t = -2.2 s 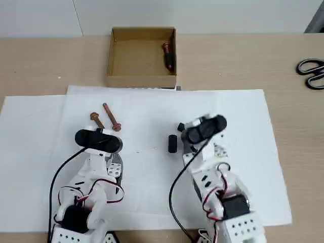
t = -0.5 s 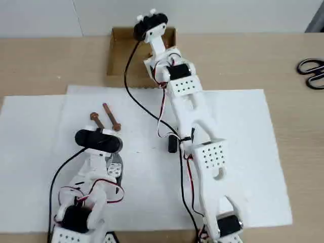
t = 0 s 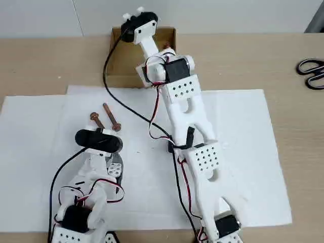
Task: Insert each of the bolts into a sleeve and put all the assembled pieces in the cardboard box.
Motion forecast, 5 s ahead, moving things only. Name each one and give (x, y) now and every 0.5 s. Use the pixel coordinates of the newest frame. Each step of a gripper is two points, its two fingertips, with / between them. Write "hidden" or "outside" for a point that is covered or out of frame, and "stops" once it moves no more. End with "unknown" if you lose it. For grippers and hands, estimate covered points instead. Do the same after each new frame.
left gripper: (108, 140)/(115, 141) (108, 140)/(115, 141) (108, 140)/(114, 141) (106, 139)/(113, 140) (104, 139)/(111, 140) (101, 137)/(109, 138) (93, 133)/(102, 134) (85, 128)/(96, 129) (84, 123)/(96, 120) (90, 121)/(103, 112) (91, 124)/(105, 114)
right gripper: (152, 66)/(168, 61) (153, 68)/(169, 63) (163, 104)/(178, 99) (164, 118)/(178, 114) (165, 131)/(179, 128) (169, 142)/(182, 139) (185, 138)/(198, 137) (202, 135)/(213, 134) (219, 141)/(229, 143) (228, 155)/(238, 158) (229, 158)/(239, 161)

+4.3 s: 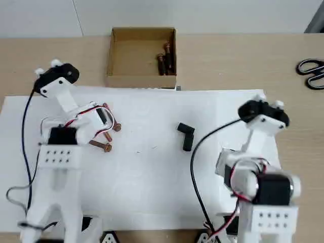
copper-colored bolt: (101, 127) (101, 127) (101, 127) (101, 127) (100, 128) (99, 129) (101, 94) (103, 52) (93, 87) (94, 131) (113, 143)
black sleeve: hidden hidden hidden (236, 160) (236, 160) (236, 160) (233, 157) (225, 154) (208, 161) (182, 166) (158, 166)
left gripper: (90, 120)/(103, 111) (91, 123)/(104, 113) (91, 125)/(106, 115) (92, 127)/(106, 117) (93, 127)/(103, 120) (93, 126)/(100, 123) (95, 88)/(103, 86) (97, 43)/(106, 41) (83, 73)/(95, 71) (82, 119)/(93, 115) (100, 133)/(112, 130)
right gripper: (228, 154)/(238, 157) (229, 157)/(239, 160) (229, 160)/(240, 163) (229, 162)/(241, 166) (229, 162)/(241, 166) (229, 162)/(241, 166) (225, 158)/(238, 161) (217, 155)/(231, 156) (200, 164)/(213, 160) (176, 170)/(187, 163) (152, 170)/(163, 162)

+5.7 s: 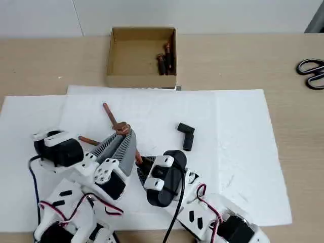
copper-colored bolt: (130, 144) (137, 147) (137, 155) (144, 161) (150, 159) (156, 162) (175, 142) hidden hidden hidden hidden
black sleeve: (148, 166) (147, 166) (147, 166) (149, 167) (151, 160) (155, 161) (174, 140) hidden hidden hidden hidden
left gripper: (119, 133)/(131, 129) (126, 134)/(138, 132) (124, 144)/(136, 142) (129, 145)/(147, 149) (118, 141)/(142, 147) (110, 144)/(127, 150) (102, 142)/(109, 143) (102, 140)/(110, 141) (103, 138)/(111, 139) stops
right gripper: (140, 169)/(152, 158) (140, 169)/(152, 159) (140, 169)/(152, 159) (143, 171)/(153, 158) (144, 164)/(156, 153) (147, 161)/(159, 151) (166, 142)/(177, 134) (159, 112)/(171, 104) (152, 81)/(164, 74) (144, 56)/(160, 48) (146, 67)/(164, 58)

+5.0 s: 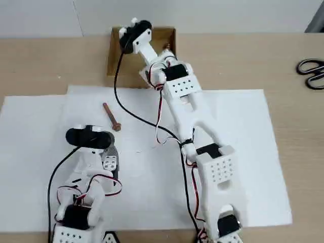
black sleeve: hidden (186, 129) hidden hidden hidden (189, 130) (192, 126) hidden hidden hidden hidden
left gripper: (103, 136)/(111, 137) (103, 136)/(111, 137) (102, 136)/(110, 137) (101, 135)/(109, 136) (101, 135)/(108, 136) (101, 135)/(108, 136) (101, 134)/(108, 135) (102, 132)/(110, 133) (104, 123)/(113, 128) (97, 136)/(99, 153) (92, 136)/(92, 152)
right gripper: (146, 67)/(164, 58) (155, 88)/(169, 77) (164, 104)/(177, 93) (174, 120)/(186, 109) (180, 133)/(192, 121) (185, 133)/(193, 124) (188, 129)/(195, 121) (207, 135)/(214, 128) (231, 152)/(240, 148) (237, 160)/(248, 157) (238, 157)/(248, 154)

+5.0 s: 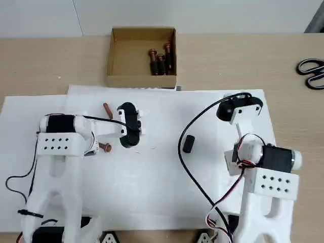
copper-colored bolt: (96, 143) (96, 143) (95, 144) (95, 145) (95, 145) (96, 144) (104, 132) (114, 116) (119, 110) (114, 122) (121, 133)
black sleeve: hidden hidden hidden hidden hidden hidden hidden hidden (215, 143) (181, 153) (160, 166)
left gripper: (92, 136)/(92, 152) (95, 135)/(95, 148) (95, 136)/(94, 147) (95, 138)/(93, 150) (96, 140)/(95, 151) (100, 142)/(99, 150) (109, 131)/(108, 139) (115, 114)/(118, 121) (112, 104)/(121, 106) (103, 114)/(115, 111) (109, 125)/(121, 121)
right gripper: (238, 157)/(248, 154) (238, 155)/(248, 152) (238, 154)/(249, 151) (238, 155)/(248, 152) (238, 156)/(248, 153) (236, 156)/(246, 153) (227, 154)/(238, 151) (222, 150)/(234, 147) (207, 145)/(221, 141) (173, 156)/(186, 148) (151, 169)/(164, 161)

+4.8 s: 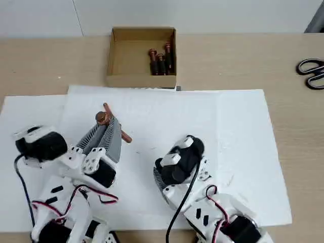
copper-colored bolt: (114, 128) (132, 139) (134, 142) (137, 144) (140, 147) (145, 154) (151, 162) (166, 153) (184, 129) (192, 84) (178, 46)
black sleeve: (164, 167) (154, 166) (153, 165) (153, 165) (152, 164) (152, 163) (151, 162) (166, 152) (185, 129) (192, 85) (179, 47)
left gripper: (102, 121)/(113, 117) (120, 131)/(133, 128) (123, 133)/(136, 131) (126, 136)/(139, 133) (130, 138)/(142, 136) (135, 144)/(149, 146) (140, 150)/(156, 157) (131, 146)/(143, 153) (113, 138)/(120, 140) (114, 137)/(120, 138) (114, 134)/(121, 136)
right gripper: (155, 170)/(168, 161) (145, 169)/(158, 160) (145, 168)/(158, 159) (144, 167)/(157, 158) (144, 167)/(156, 157) (144, 166)/(156, 156) (145, 165)/(157, 155) (154, 154)/(167, 145) (168, 131)/(182, 123) (182, 88)/(194, 82) (172, 51)/(183, 46)

